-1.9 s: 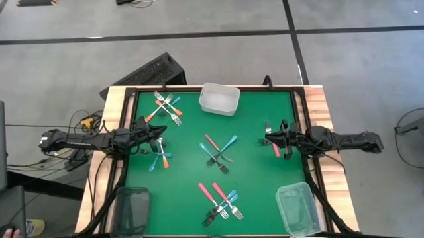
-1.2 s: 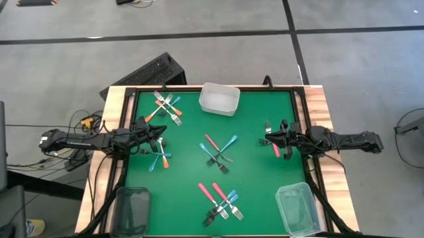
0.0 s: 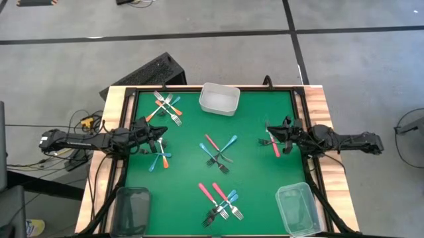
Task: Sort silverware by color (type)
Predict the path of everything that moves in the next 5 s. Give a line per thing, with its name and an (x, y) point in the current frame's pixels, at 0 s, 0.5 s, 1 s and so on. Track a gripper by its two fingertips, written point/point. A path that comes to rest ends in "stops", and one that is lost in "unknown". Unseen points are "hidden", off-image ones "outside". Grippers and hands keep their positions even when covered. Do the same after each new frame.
robot's left gripper: (168, 129)/(168, 129) (169, 121)/(169, 122) (184, 126)/(186, 130) (191, 125)/(192, 130) (192, 127)/(194, 132) (189, 118)/(191, 122) (189, 115)/(191, 120) (192, 124)/(193, 128) (190, 116)/(192, 121) (189, 106)/(191, 111) (188, 104)/(191, 108)
robot's right gripper: (268, 128)/(268, 126) (267, 124)/(268, 121) (262, 138)/(265, 134) (273, 140)/(276, 136) (282, 148)/(285, 143) (280, 144)/(282, 139) (280, 144)/(281, 143) (273, 138)/(273, 138) (272, 162)/(272, 162) (299, 196)/(299, 196) (300, 209)/(302, 207)

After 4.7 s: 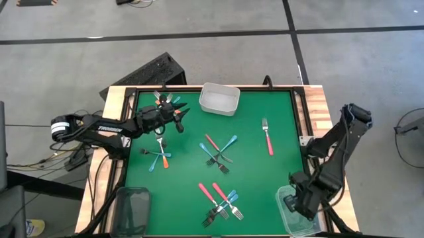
pink-handled fork: (268, 137) (268, 137) (268, 137) (267, 137) (266, 137) (255, 135) (249, 131) (244, 127) (239, 123) (230, 106) (221, 91)
robot's left gripper: (187, 104)/(190, 108) (189, 105)/(191, 110) (190, 109)/(192, 113) (192, 118)/(193, 122) (191, 120)/(193, 124) (193, 119)/(194, 123) (198, 115)/(199, 121) (222, 106)/(225, 115) (227, 101)/(230, 108) (226, 99)/(226, 99) (213, 80)/(213, 80)
robot's right gripper: (304, 203)/(304, 203) (297, 209)/(302, 206) (276, 156)/(283, 154) (266, 135)/(272, 133) (264, 139)/(269, 138) (255, 136)/(256, 136) (236, 123)/(237, 122) (235, 120)/(236, 119) (235, 121)/(236, 119) (234, 120)/(237, 117) (233, 122)/(239, 117)

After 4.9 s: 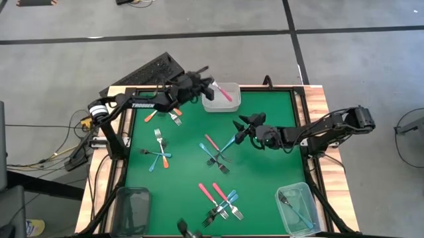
pink-handled fork: (221, 91) (221, 94) (220, 99) stops
robot's left gripper: (212, 80)/(212, 80) (212, 83)/(212, 83) (208, 87)/(212, 89) (204, 100)/(207, 106) (183, 113)/(187, 119) (170, 113)/(174, 118) (169, 132)/(173, 137) (167, 151)/(170, 156) (156, 140)/(162, 142) (156, 141)/(161, 143) (163, 141)/(165, 142)
robot's right gripper: (233, 121)/(239, 117) (233, 121)/(239, 117) (233, 121)/(239, 116) (228, 139)/(230, 132) (223, 137)/(225, 131) (203, 129)/(207, 124) (194, 147)/(196, 141) (198, 157)/(199, 152) (199, 155)/(200, 149) (200, 151)/(201, 145) (200, 151)/(201, 145)

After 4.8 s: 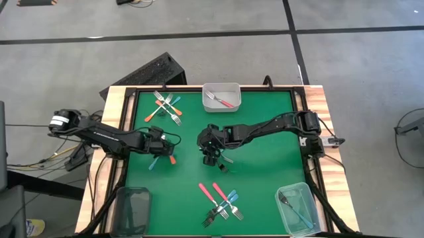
orange-handled fork: (166, 146) (166, 146) (166, 146) (167, 147) (171, 151) (171, 149) (172, 147) (172, 147) (176, 149) (182, 147) (188, 145)
robot's left gripper: (162, 141)/(165, 142) (162, 139)/(166, 140) (160, 137)/(166, 138) (159, 135)/(165, 136) (162, 141)/(168, 141) (157, 130)/(163, 132) (156, 129)/(161, 132) (158, 134)/(163, 137) (163, 139)/(164, 140) (170, 135)/(170, 135) (172, 130)/(172, 130)
robot's right gripper: (200, 151)/(201, 145) (200, 149)/(201, 144) (200, 146)/(201, 141) (200, 142)/(202, 137) (203, 141)/(204, 136) (202, 141)/(204, 136) (202, 143)/(204, 137) (204, 144)/(206, 139) (204, 146)/(206, 141) (203, 147)/(204, 141) (191, 151)/(192, 144)

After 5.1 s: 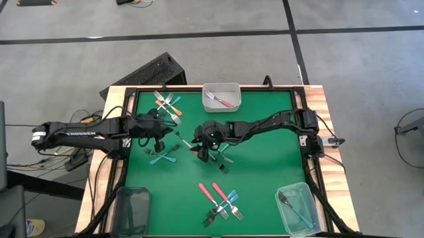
orange-handled fork: (189, 145) (194, 143) (195, 143) (191, 144) (191, 139) (191, 133) (191, 130) (182, 130) (160, 148) (135, 189) (134, 210)
robot's left gripper: (173, 130)/(173, 130) (179, 130)/(179, 130) (179, 130)/(179, 130) (180, 129)/(180, 129) (180, 124)/(180, 124) (173, 116)/(176, 120) (182, 118)/(184, 126) (184, 121)/(184, 122) (158, 140)/(158, 140) (139, 185)/(139, 185) (132, 204)/(134, 206)
robot's right gripper: (190, 150)/(192, 143) (190, 153)/(191, 147) (192, 148)/(194, 144) (191, 146)/(193, 138) (193, 139)/(193, 139) (190, 122)/(190, 122) (184, 125)/(184, 125) (183, 129)/(183, 129) (187, 131)/(189, 125) (189, 125)/(191, 119) (192, 127)/(195, 121)

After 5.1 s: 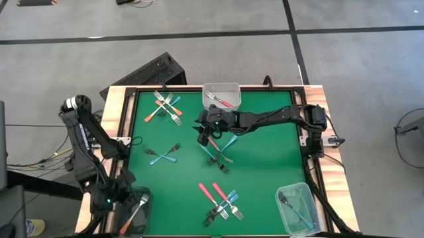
orange-handled fork: (159, 108) (159, 108) (159, 108) (159, 108) (159, 108) (159, 108) (160, 109) (161, 106) (159, 116) (150, 155) (138, 193)
orange-handled fork: (168, 103) (168, 103) (168, 103) (168, 103) (168, 103) (168, 103) (168, 103) (170, 103) (173, 115) (177, 133) (177, 133)
blue-handled fork: (170, 106) (170, 106) (170, 106) (170, 106) (170, 106) (170, 106) (170, 106) (178, 107) (196, 112) stops
robot's left gripper: (132, 199)/(135, 202) (147, 149)/(152, 155) (160, 120)/(166, 123) (156, 108)/(161, 111) (155, 107)/(160, 109) (157, 107)/(161, 110) (156, 110)/(159, 112) (160, 109)/(160, 109) (159, 116)/(159, 116) (150, 160)/(151, 160) (139, 199)/(140, 200)
robot's right gripper: (193, 128)/(196, 122) (201, 134)/(204, 128) (205, 130)/(207, 124) (207, 133)/(210, 127) (208, 134)/(211, 127) (208, 135)/(211, 129) (208, 136)/(210, 130) (210, 140)/(213, 133) (212, 136)/(214, 130) (208, 125)/(211, 119) (207, 125)/(210, 119)

